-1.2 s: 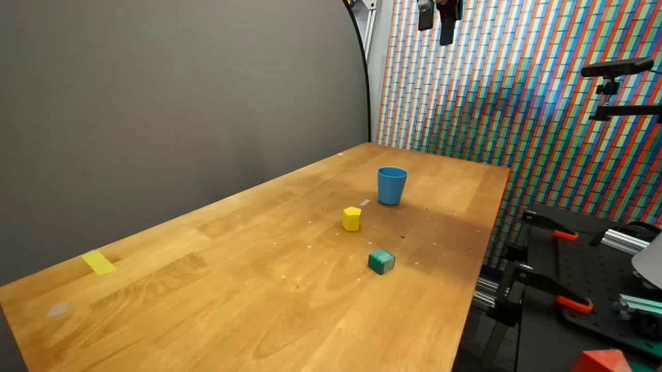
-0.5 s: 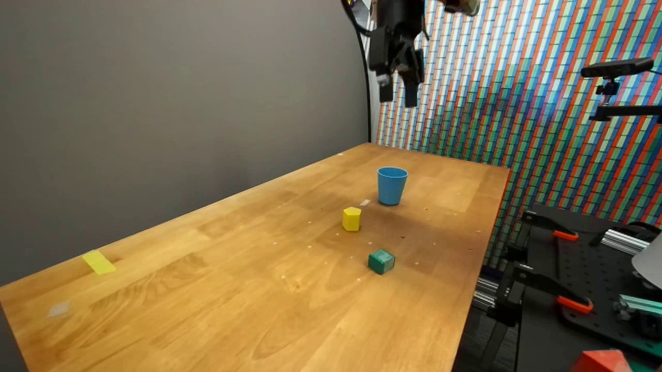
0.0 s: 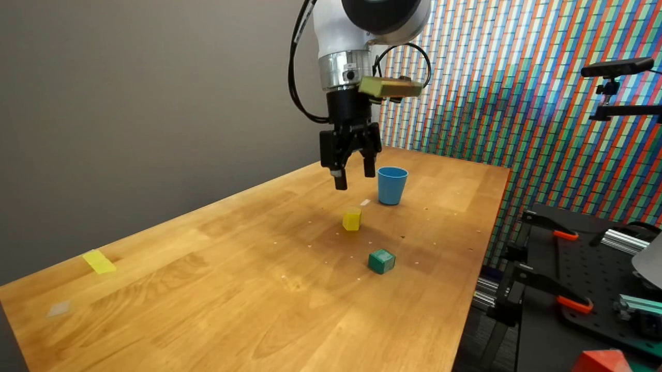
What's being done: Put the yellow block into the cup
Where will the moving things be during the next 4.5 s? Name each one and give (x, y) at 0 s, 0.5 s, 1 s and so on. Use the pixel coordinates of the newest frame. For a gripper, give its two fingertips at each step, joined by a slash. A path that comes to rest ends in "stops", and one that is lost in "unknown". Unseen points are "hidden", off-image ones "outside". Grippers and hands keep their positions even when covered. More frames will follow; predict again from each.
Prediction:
yellow hexagonal block: (352, 219) (352, 219) (352, 219) (352, 219) (352, 211) (368, 175) (383, 147) (394, 164) hidden hidden
gripper: (369, 177)/(344, 189) (374, 182)/(348, 201) (377, 201)/(350, 221) (370, 215)/(348, 230) (361, 213)/(347, 222) (369, 154)/(354, 160) (394, 153)/(378, 159) (406, 169)/(388, 175) (402, 156)/(370, 165) (371, 115)/(340, 121)

